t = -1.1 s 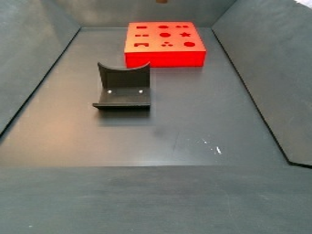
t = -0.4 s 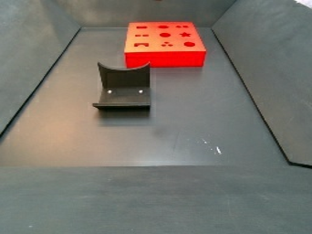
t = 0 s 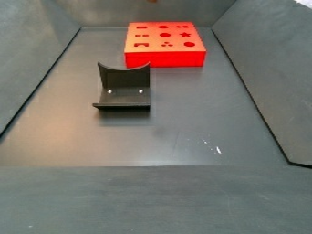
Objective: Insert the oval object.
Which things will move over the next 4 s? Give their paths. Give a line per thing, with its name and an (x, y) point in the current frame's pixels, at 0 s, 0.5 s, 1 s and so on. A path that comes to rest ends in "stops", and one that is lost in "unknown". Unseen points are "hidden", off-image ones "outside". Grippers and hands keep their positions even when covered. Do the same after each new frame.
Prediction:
brown oval peg: (152, 1) (160, 4) (158, 6) (160, 10) (162, 12) (163, 13) (164, 14) (165, 14) (162, 14)

